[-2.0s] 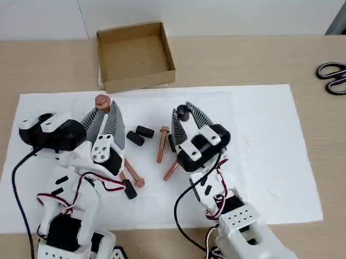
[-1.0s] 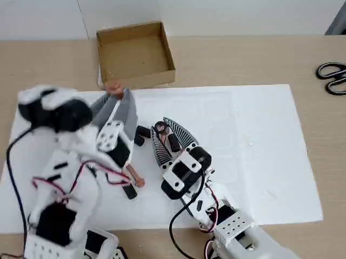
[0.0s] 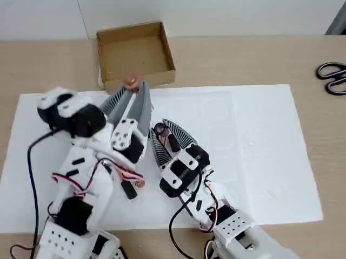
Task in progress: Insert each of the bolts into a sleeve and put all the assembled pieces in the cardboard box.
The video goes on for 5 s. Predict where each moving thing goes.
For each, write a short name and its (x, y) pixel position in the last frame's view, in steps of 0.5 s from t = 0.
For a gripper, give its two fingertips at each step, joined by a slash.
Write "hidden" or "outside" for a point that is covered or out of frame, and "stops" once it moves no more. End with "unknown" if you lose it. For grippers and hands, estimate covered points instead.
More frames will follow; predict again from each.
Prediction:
copper bolt: (132, 90) (138, 104) (140, 105) (142, 105) (144, 106) (142, 104) (141, 103) (146, 106) (157, 112) (166, 117) (170, 119)
black sleeve: (160, 129) (160, 129) (159, 127) (161, 124) (162, 120) (171, 117) (175, 120) (173, 127) stops
left gripper: (125, 86)/(144, 81) (131, 101)/(149, 97) (132, 100)/(150, 98) (133, 100)/(152, 98) (135, 99)/(154, 98) (133, 98)/(153, 96) (132, 97)/(152, 95) (137, 99)/(157, 98) (148, 104)/(168, 104) (158, 108)/(178, 109) (163, 109)/(182, 111)
right gripper: (151, 128)/(163, 119) (151, 129)/(162, 119) (151, 126)/(161, 117) (152, 123)/(162, 113) (154, 119)/(163, 110) (161, 115)/(173, 105) (165, 118)/(178, 108) (163, 125)/(176, 115) stops

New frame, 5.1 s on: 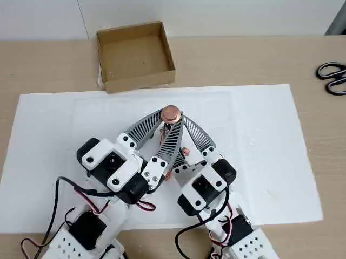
copper bolt: (170, 120) (171, 123) (174, 124) (176, 126) (171, 129) (172, 129) (172, 129) (170, 133) (172, 133) (187, 117) (201, 101)
black sleeve: (174, 125) (174, 126) (175, 127) (176, 127) (172, 131) (172, 131) (172, 131) (171, 135) (172, 135) (187, 121) (201, 106)
left gripper: (164, 109)/(182, 112) (164, 112)/(182, 114) (165, 115)/(187, 125) (166, 118)/(192, 135) (165, 107)/(191, 121) (117, 90)/(129, 90) (86, 104)/(90, 104) (94, 113)/(97, 114) (98, 123)/(101, 124) (101, 131)/(104, 131) (103, 138)/(106, 138)
right gripper: (164, 124)/(178, 114) (164, 124)/(177, 114) (165, 123)/(179, 113) (167, 122)/(180, 112) (162, 126)/(175, 117) (163, 125)/(175, 115) (163, 125)/(175, 115) (161, 128)/(174, 120) (163, 129)/(175, 120) (178, 113)/(191, 105) (192, 97)/(206, 90)

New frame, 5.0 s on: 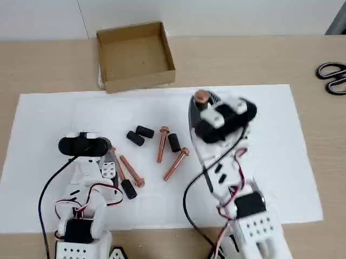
copper bolt: (201, 101) hidden hidden hidden hidden hidden hidden hidden hidden (153, 70) (153, 71)
right gripper: (192, 97)/(206, 90) (176, 66)/(189, 61) (154, 46)/(167, 41) (150, 52)/(163, 47) (152, 60)/(165, 55) (152, 62)/(165, 57) (150, 61)/(162, 56) (151, 64)/(166, 58) (151, 63)/(172, 55) (150, 61)/(174, 51) (147, 57)/(171, 48)

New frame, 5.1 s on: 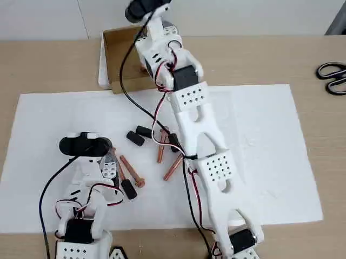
left gripper: (103, 138)/(106, 138) (103, 138)/(106, 138) (91, 145)/(94, 144) (78, 151)/(82, 151) (66, 158)/(69, 157) stops
right gripper: (146, 56)/(170, 47) (157, 81)/(181, 72) (150, 99)/(170, 89) (143, 117)/(159, 106) (135, 135)/(148, 122) (140, 136)/(150, 123) (140, 137)/(150, 124) (141, 137)/(148, 126) (142, 136)/(148, 125) (143, 133)/(149, 123) (148, 123)/(154, 113)

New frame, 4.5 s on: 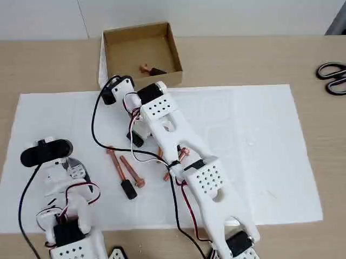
black sleeve: hidden hidden hidden hidden (201, 126) (221, 132) (230, 136) (232, 139) (247, 139) hidden hidden
left gripper: (66, 158)/(69, 157) (66, 158)/(69, 157) (66, 158)/(69, 157) (77, 161)/(80, 160) (95, 165)/(99, 165) (100, 164)/(104, 165) (102, 154)/(106, 155) (103, 138)/(108, 139) (153, 128)/(167, 130) (157, 128)/(173, 131) (158, 129)/(176, 133)
right gripper: (143, 133)/(149, 123) (148, 123)/(154, 113) (162, 112)/(170, 103) (184, 116)/(194, 107) (198, 133)/(210, 125) (215, 136)/(229, 131) (222, 139)/(237, 135) (224, 142)/(239, 138) (238, 141)/(253, 138) (250, 141)/(265, 139) (255, 141)/(270, 139)

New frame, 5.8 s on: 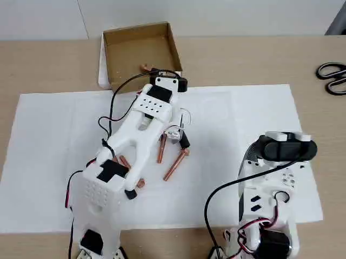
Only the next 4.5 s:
black sleeve: hidden hidden hidden hidden hidden (226, 136) (218, 129) (204, 124) (191, 125) (183, 125)
copper bolt: (163, 144) (158, 144) (162, 140) (165, 137) (161, 135) (153, 129) (146, 122) (147, 115) (150, 107) (152, 103)
left gripper: (156, 132)/(180, 135) (155, 133)/(164, 134) (159, 129)/(169, 130) (163, 124)/(173, 126) (159, 121)/(169, 123) (150, 115)/(160, 117) (142, 112)/(153, 114) (138, 108)/(153, 108) (137, 100)/(155, 98) (136, 95)/(156, 92)
right gripper: (255, 141)/(270, 139) (255, 141)/(270, 139) (254, 144)/(268, 142) (252, 146)/(267, 144) (235, 148)/(250, 146) (222, 142)/(236, 139) (210, 129)/(224, 125) (196, 124)/(210, 118) (182, 124)/(196, 116) (174, 125)/(188, 115)

